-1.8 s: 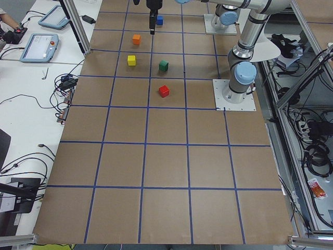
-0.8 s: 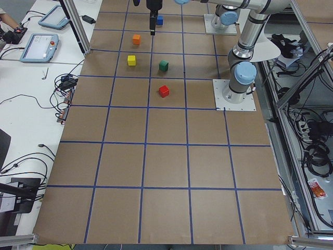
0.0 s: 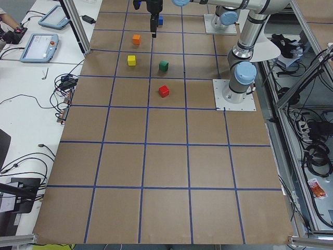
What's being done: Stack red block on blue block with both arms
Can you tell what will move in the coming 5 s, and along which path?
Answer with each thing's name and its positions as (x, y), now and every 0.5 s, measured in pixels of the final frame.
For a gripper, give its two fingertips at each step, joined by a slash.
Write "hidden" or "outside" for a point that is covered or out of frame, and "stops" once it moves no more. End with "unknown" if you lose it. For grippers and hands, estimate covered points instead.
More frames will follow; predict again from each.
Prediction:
red block: (164, 91) (164, 91) (164, 91) (164, 91) (164, 91) (163, 81) (161, 65) (159, 50) (161, 42) stops
robot's left gripper: (154, 38)/(156, 28) (158, 60)/(158, 49) (160, 83)/(159, 72) (165, 94)/(162, 83) (166, 95)/(163, 85) (163, 95)/(161, 88) (158, 79)/(157, 73) (157, 52)/(158, 47) (160, 45)/(160, 40) (161, 47)/(160, 42) (159, 46)/(158, 40)

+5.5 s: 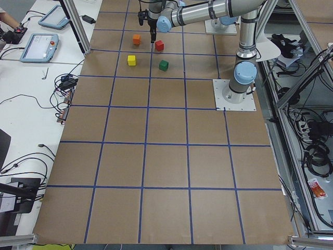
robot's left gripper: (153, 43)/(152, 33) (153, 35)/(154, 25) (151, 34)/(153, 23) (152, 37)/(154, 27) stops
robot's right gripper: (164, 3)/outside (161, 10)/(162, 3) (157, 27)/(157, 20) (157, 38)/(156, 30) (161, 43)/(158, 36) (163, 45)/(159, 38) (163, 47)/(159, 40) (162, 47)/(159, 42) (161, 43)/(159, 39) (155, 22)/(155, 18) (155, 9)/(156, 5)

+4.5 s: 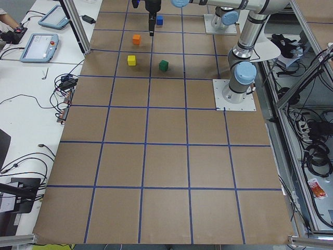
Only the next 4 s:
robot's right gripper: (155, 20)/(155, 16) (156, 9)/(157, 5) (162, 13)/(162, 10) (163, 15)/(163, 12) (163, 16)/(163, 12) (164, 16)/(163, 11) (162, 12)/(162, 6) outside outside

